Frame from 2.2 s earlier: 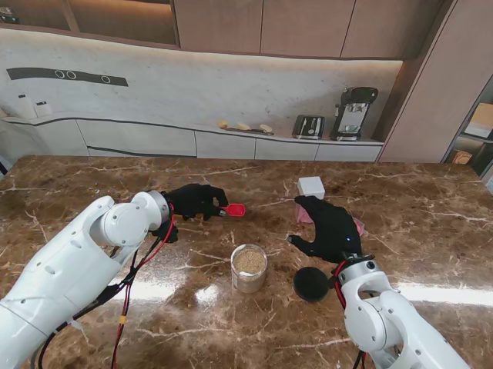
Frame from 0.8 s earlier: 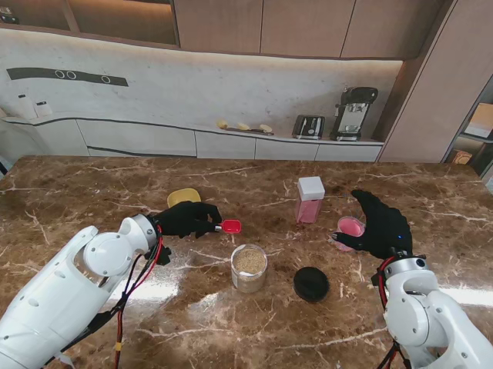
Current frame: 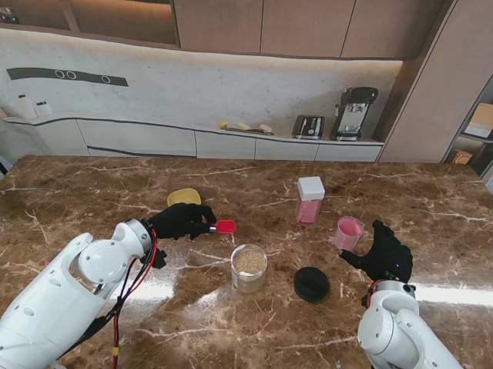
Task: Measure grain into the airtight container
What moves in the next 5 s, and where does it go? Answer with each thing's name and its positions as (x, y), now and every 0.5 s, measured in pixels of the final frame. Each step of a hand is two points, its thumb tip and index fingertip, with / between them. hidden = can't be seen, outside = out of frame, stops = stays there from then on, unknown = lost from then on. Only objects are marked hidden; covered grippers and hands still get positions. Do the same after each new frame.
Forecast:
pink measuring cup: (348, 234) (348, 234) (346, 231) (346, 227) (351, 227) (352, 227) (349, 225) (347, 223) (348, 221) (350, 217) (354, 215)
right robot hand: (340, 253)/(375, 223) (334, 252)/(372, 228) (325, 244)/(363, 223) (329, 239)/(364, 216) (345, 239)/(376, 216) (345, 239)/(374, 213) (331, 236)/(368, 212) (329, 229)/(362, 209) (330, 223)/(362, 211) (332, 220)/(365, 209) (335, 222)/(367, 203)

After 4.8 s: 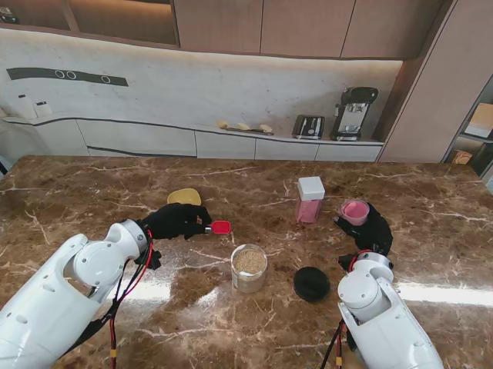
red plastic scoop: (213, 227) (218, 228) (226, 234) (230, 238) (235, 242) (239, 245) (240, 248) (242, 251) (244, 254) stops
pink measuring cup: (354, 214) (354, 216) (347, 223) (340, 224) (334, 224) stops
left robot hand: (210, 230)/(208, 223) (215, 231)/(213, 224) (222, 237)/(221, 230) (227, 241)/(226, 234) (232, 246)/(231, 238) (236, 249)/(235, 240) (238, 252)/(237, 242) (240, 255)/(239, 245) (242, 259)/(242, 249) stops
right robot hand: (336, 220)/(367, 204) (334, 224)/(367, 202) (325, 233)/(357, 207) (319, 233)/(350, 207) (313, 234)/(343, 207) stops

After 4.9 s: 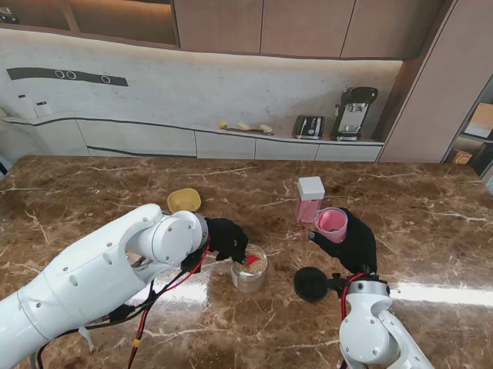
red plastic scoop: (246, 257) (246, 256) (245, 255) (246, 256) (244, 253) (242, 250) (242, 241) (252, 228) (270, 221) (281, 221) (280, 222)
pink measuring cup: (332, 224) (331, 225) (329, 225) (328, 225) (328, 225) (327, 225) (321, 228) (308, 233) (298, 235) (294, 236) (293, 235)
left robot hand: (244, 262)/(243, 251) (244, 260)/(242, 249) (243, 259)/(241, 248) (244, 259)/(241, 248) (243, 256)/(239, 246) (242, 252)/(237, 243) (241, 244)/(235, 237) (250, 230)/(244, 224) (268, 224)/(262, 217) (278, 225)/(272, 218) (277, 226)/(272, 217)
right robot hand: (310, 234)/(340, 208) (309, 235)/(340, 208) (308, 236)/(338, 208) (307, 236)/(337, 208) (306, 236)/(337, 208) (305, 236)/(335, 208) (301, 239)/(329, 211) (289, 245)/(315, 216) (280, 249)/(306, 218) (275, 250)/(302, 218) (274, 249)/(300, 218)

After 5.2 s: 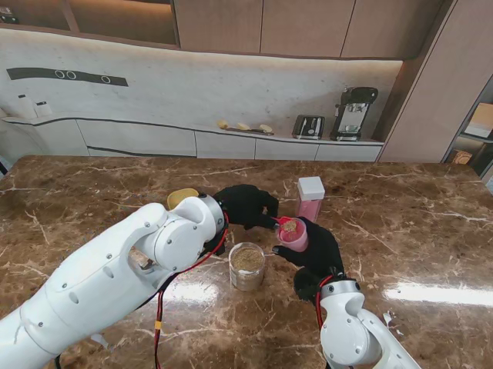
red plastic scoop: (280, 221) (283, 222) (285, 221) (282, 219) (279, 216) (271, 204) (246, 211) (228, 232) (234, 244) (238, 246) (240, 246)
left robot hand: (277, 226)/(273, 215) (276, 226)/(277, 216) (278, 224)/(281, 213) (275, 223)/(277, 212) (273, 220)/(274, 208) (267, 210)/(263, 198) (243, 217)/(239, 206) (223, 237)/(222, 226) (230, 248)/(229, 237) (235, 250)/(234, 239) (237, 250)/(235, 239)
right robot hand: (273, 249)/(300, 218) (273, 248)/(298, 216) (273, 248)/(298, 216) (273, 248)/(298, 216) (273, 248)/(298, 216) (274, 248)/(300, 216) (280, 247)/(307, 216) stops

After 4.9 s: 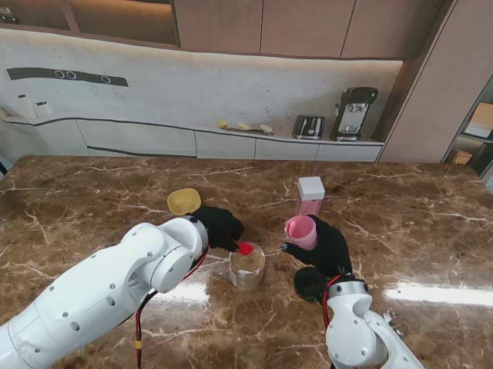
red plastic scoop: (240, 245) (242, 248) (244, 250) (246, 253) (247, 255) (248, 256) (248, 256) (246, 255) (243, 253) (243, 248) (243, 238)
left robot hand: (236, 249)/(235, 239) (239, 252)/(238, 241) (242, 257)/(241, 246) (245, 261)/(245, 249) (247, 263)/(246, 250) (247, 263)/(245, 250) (247, 262)/(244, 251) (245, 261)/(242, 250) (243, 260)/(238, 248) (241, 255)/(236, 245) (241, 245)/(233, 235)

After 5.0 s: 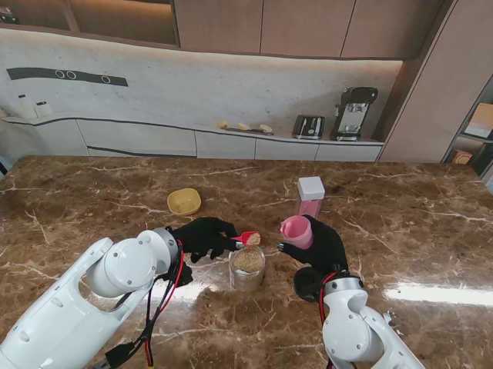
red plastic scoop: (243, 238) (254, 231) (266, 224) (271, 223) (273, 231) (273, 225) (277, 228) (275, 228) (273, 229) (272, 224) (264, 221)
pink measuring cup: (297, 232) (294, 233) (291, 234) (289, 235) (287, 235) (287, 235) (287, 236) (288, 235) stops
left robot hand: (241, 245)/(233, 235) (253, 238)/(245, 228) (265, 231)/(257, 220) (268, 230)/(262, 219) (270, 238)/(268, 226) (267, 232)/(268, 219) (267, 234)/(270, 221) (267, 234)/(269, 221) (267, 235)/(269, 222) (267, 231)/(267, 218) (260, 229)/(257, 216)
right robot hand: (279, 246)/(305, 215) (276, 248)/(302, 216) (273, 249)/(298, 217) (271, 250)/(296, 218) (270, 251)/(294, 218) (270, 251)/(294, 218) (270, 251)/(293, 218) (271, 251)/(295, 218) stops

